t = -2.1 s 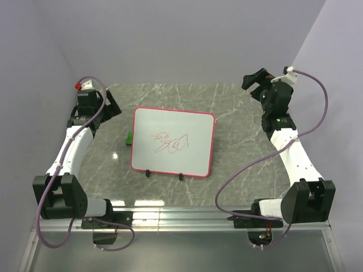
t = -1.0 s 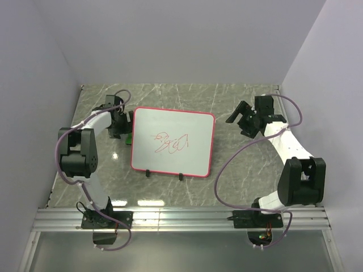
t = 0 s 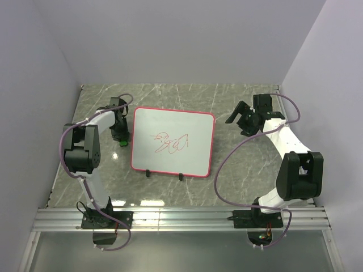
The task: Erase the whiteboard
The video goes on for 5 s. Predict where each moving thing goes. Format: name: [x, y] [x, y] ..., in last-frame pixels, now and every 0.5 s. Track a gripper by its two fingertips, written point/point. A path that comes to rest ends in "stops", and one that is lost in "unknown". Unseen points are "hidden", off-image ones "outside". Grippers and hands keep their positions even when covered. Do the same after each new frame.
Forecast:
green eraser: [124, 139] [123, 139] [121, 138] [120, 137] [122, 130] [139, 127] [170, 134] [193, 141] [195, 143] [171, 144] [161, 143]
red-framed whiteboard: [173, 142] [173, 142] [173, 142] [173, 142] [173, 142] [173, 142] [173, 142] [172, 141] [170, 138] [171, 133] [173, 129]
robot's left gripper: [121, 141]/[126, 140] [117, 142]/[127, 140] [119, 140]/[124, 139] [119, 140]/[123, 139] [114, 126]/[118, 125] [139, 130]/[144, 128] [172, 135]/[177, 133] [193, 141]/[198, 141] [194, 143]/[198, 143] [168, 138]/[172, 138] [156, 146]/[160, 145]
robot's right gripper: [227, 122]/[241, 133] [223, 121]/[237, 131] [223, 119]/[236, 129] [218, 117]/[231, 126] [214, 109]/[224, 118] [205, 109]/[212, 117] [205, 124]/[209, 129] [208, 129]/[209, 131] [208, 132]/[208, 132] [208, 131]/[209, 131] [208, 127]/[209, 127]

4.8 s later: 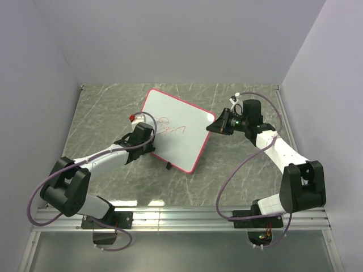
green eraser: [150, 145] [174, 138] [177, 129] [164, 131] [169, 127] [175, 123] [195, 131] [182, 131] [186, 131] [164, 128] [152, 126]
robot's left gripper: [149, 146]/[153, 145] [180, 137]/[183, 137] [167, 132]/[171, 131] [170, 131]/[173, 130] [195, 124]/[199, 124] [173, 125]/[177, 124] [201, 135]/[206, 135] [178, 133]/[182, 132] [185, 133]/[189, 133] [164, 129]/[167, 128] [149, 128]/[152, 127]

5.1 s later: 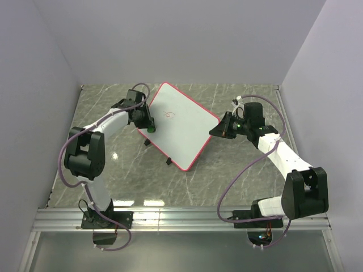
green eraser: [151, 125] [172, 117] [164, 112] [155, 113] [168, 104] [154, 110] [149, 112] [137, 126] [123, 147] [131, 148] [131, 148]
robot's left gripper: [150, 127]/[154, 126] [174, 118]/[178, 117] [158, 113]/[162, 112] [151, 118]/[155, 117] [173, 103]/[177, 103] [155, 113]/[158, 112] [149, 115]/[153, 114] [131, 106]/[135, 105] [120, 148]/[126, 146] [110, 152]/[128, 145] [107, 127]/[126, 117]
robot's right gripper: [210, 133]/[211, 133] [210, 133]/[211, 133] [209, 132]/[210, 132] [209, 131]/[210, 132] [209, 132]/[210, 132] [209, 132]/[209, 132] [209, 132]/[210, 132] [205, 129]/[218, 134] [217, 123]/[233, 128] [220, 138]/[236, 142] [232, 141]/[246, 145]

